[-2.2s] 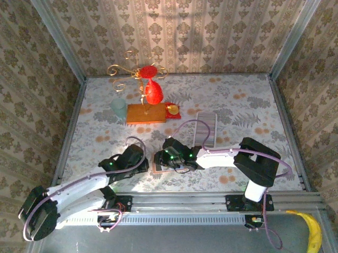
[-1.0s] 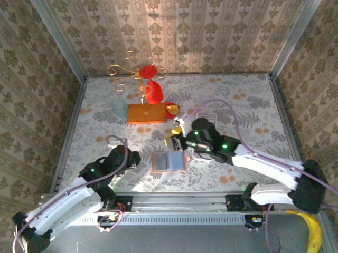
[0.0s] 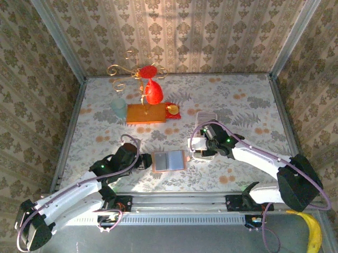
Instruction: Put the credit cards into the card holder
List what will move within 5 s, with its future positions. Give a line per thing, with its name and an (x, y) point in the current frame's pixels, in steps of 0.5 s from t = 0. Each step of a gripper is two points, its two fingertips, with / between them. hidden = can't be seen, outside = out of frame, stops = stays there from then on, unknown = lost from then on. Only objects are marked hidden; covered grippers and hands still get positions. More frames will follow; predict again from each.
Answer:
black credit card: hidden hidden hidden hidden hidden (183, 150) (176, 155) (173, 159) (171, 158) stops
robot's left gripper: (142, 158)/(150, 157) (143, 159)/(150, 158) (143, 159)/(150, 158) (144, 159)/(150, 158) (144, 160)/(152, 159) (147, 163)/(157, 162) (149, 162)/(161, 161) (149, 162)/(160, 162) (150, 163)/(158, 163) stops
robot's right gripper: (202, 149)/(202, 136) (201, 149)/(200, 139) (202, 148)/(201, 141) (201, 146)/(201, 143) (198, 149)/(198, 148) (183, 148)/(183, 148) (177, 152)/(177, 152) (174, 156)/(174, 157) (171, 156)/(171, 156) stops

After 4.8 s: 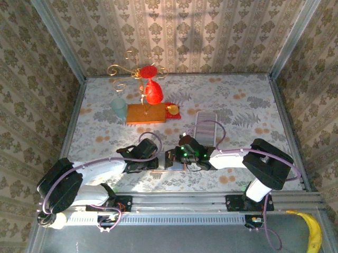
black credit card: (170, 158) (169, 158) (169, 159) (168, 160) (168, 161) (167, 162) (162, 162) stops
robot's right gripper: (171, 155)/(171, 156) (172, 156)/(172, 156) (170, 158)/(170, 158) (168, 157)/(169, 157) (166, 158)/(170, 160) (169, 160)/(172, 160) (165, 160)/(167, 160) (164, 160)/(165, 160) (167, 161)/(173, 162) (175, 166)/(184, 167) (169, 165)/(178, 166)

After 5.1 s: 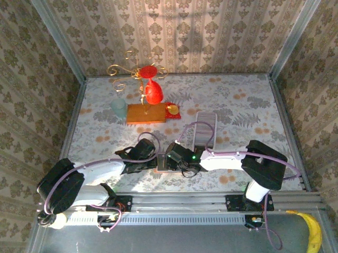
robot's left gripper: (154, 162)/(156, 162) (155, 162)/(156, 162) (154, 164)/(155, 164) (140, 164)/(144, 164) (127, 164)/(133, 162) (131, 162)/(140, 159) (148, 161)/(155, 160) (150, 161)/(157, 160) (152, 158)/(158, 158) (151, 154)/(157, 153) (149, 157)/(155, 156)
robot's right gripper: (167, 164)/(176, 165) (161, 161)/(168, 163) (157, 160)/(163, 162) (154, 160)/(160, 162) (144, 160)/(151, 161) (171, 138)/(178, 134) (204, 145)/(208, 134) (203, 148)/(204, 134) (201, 148)/(201, 133) (202, 148)/(201, 137) (202, 146)/(201, 141)

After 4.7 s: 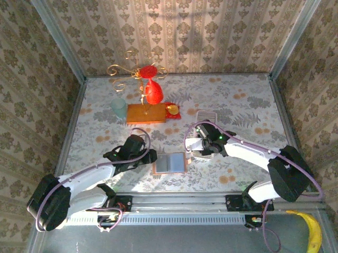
black credit card: hidden hidden hidden (193, 145) (182, 156) (175, 162) (173, 161) (172, 160) (172, 161) (174, 160) (173, 158)
robot's left gripper: (149, 155)/(156, 154) (149, 157)/(155, 156) (149, 157)/(154, 157) (149, 160)/(158, 159) (151, 164)/(160, 164) (152, 164)/(157, 164) stops
robot's right gripper: (202, 146)/(201, 139) (202, 143)/(202, 139) (203, 147)/(203, 147) (193, 143)/(194, 143) (181, 157)/(181, 157) (175, 160)/(176, 161) (172, 158)/(172, 158) (174, 158)/(174, 158) (172, 160)/(173, 160) (177, 158)/(177, 159) (176, 157)/(176, 157)

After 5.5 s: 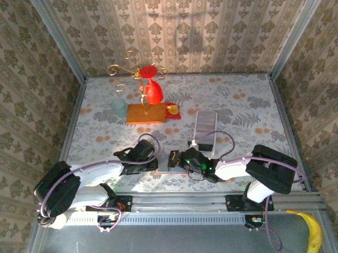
black credit card: (173, 159) (173, 161) (173, 163) (172, 163) (171, 164) (169, 163) (171, 163) (166, 163) (165, 163) stops
robot's right gripper: (175, 157)/(175, 157) (173, 160)/(173, 160) (174, 162)/(174, 162) (172, 162)/(172, 162) (171, 162)/(174, 164) (170, 161)/(171, 162) (170, 162)/(177, 164) (168, 162)/(172, 162) (169, 162)/(173, 163) (165, 160)/(168, 161) (168, 159)/(175, 160)

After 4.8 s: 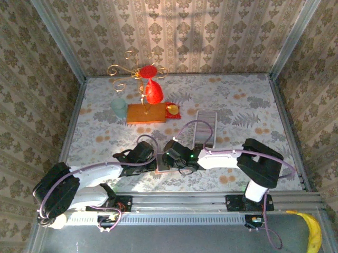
robot's right gripper: (165, 160)/(171, 161) (176, 163)/(184, 164) (169, 163)/(177, 163) (164, 162)/(170, 163) (160, 160)/(166, 162) (173, 157)/(181, 159) (176, 164)/(185, 165) (175, 164)/(184, 165) (177, 164)/(186, 165) (173, 164)/(183, 165) (166, 162)/(176, 163)

